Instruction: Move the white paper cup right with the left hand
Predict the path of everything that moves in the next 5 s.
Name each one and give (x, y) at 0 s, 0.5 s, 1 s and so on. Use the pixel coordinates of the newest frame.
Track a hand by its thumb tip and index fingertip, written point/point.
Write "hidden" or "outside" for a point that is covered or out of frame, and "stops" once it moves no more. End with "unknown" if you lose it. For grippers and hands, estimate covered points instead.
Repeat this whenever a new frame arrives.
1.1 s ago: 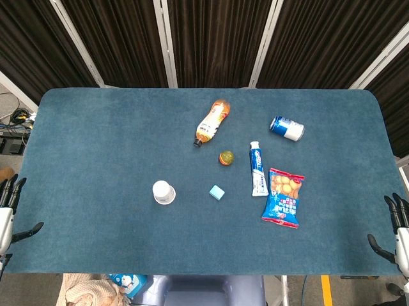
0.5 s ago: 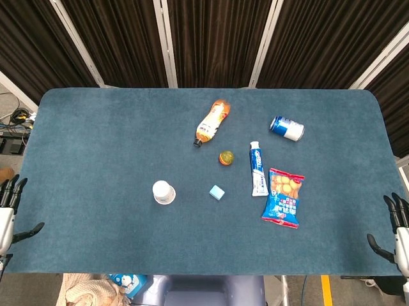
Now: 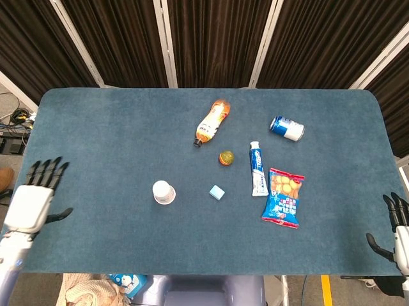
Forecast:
white paper cup: (164, 193) (164, 193) (164, 193) (164, 193) (164, 192) (169, 189) (187, 185) (209, 185) (217, 189) stops
left robot hand: (72, 208)/(68, 163) (113, 198)/(120, 155) (145, 198)/(156, 163) (156, 198)/(167, 167) (160, 197)/(168, 170) (166, 194)/(173, 168) (182, 190)/(191, 164) (206, 191)/(215, 165) (214, 196)/(226, 169) (213, 202)/(229, 167) (173, 196)/(187, 156)

